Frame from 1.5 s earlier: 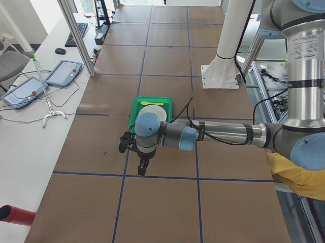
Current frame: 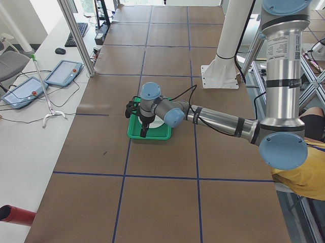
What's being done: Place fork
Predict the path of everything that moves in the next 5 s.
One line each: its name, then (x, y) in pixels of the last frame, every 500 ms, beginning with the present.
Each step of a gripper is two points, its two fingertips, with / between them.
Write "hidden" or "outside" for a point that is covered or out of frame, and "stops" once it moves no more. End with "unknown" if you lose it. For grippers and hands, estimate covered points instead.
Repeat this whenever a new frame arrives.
pale plastic fork: (152, 120) (152, 120) (152, 120) (152, 120) (152, 120) (152, 120) (153, 118) (153, 116) (151, 120) (149, 126) (146, 132)
black robot gripper: (143, 137)/(143, 135) (148, 129)/(148, 127) (153, 124)/(153, 122) (155, 125)/(155, 123) (156, 123)/(156, 121) (156, 123)/(156, 121) (156, 120)/(156, 118) (157, 117)/(157, 116) (155, 122)/(155, 120) (153, 128)/(153, 127) (150, 134)/(150, 133)

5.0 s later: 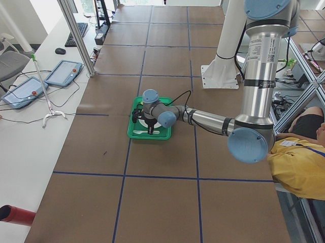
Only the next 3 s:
black robot gripper: (150, 134)/(150, 133) (150, 134)/(150, 132) (148, 136)/(149, 134) (143, 142)/(143, 140) (138, 150)/(139, 148) (139, 169)/(140, 166) (140, 179)/(140, 176)

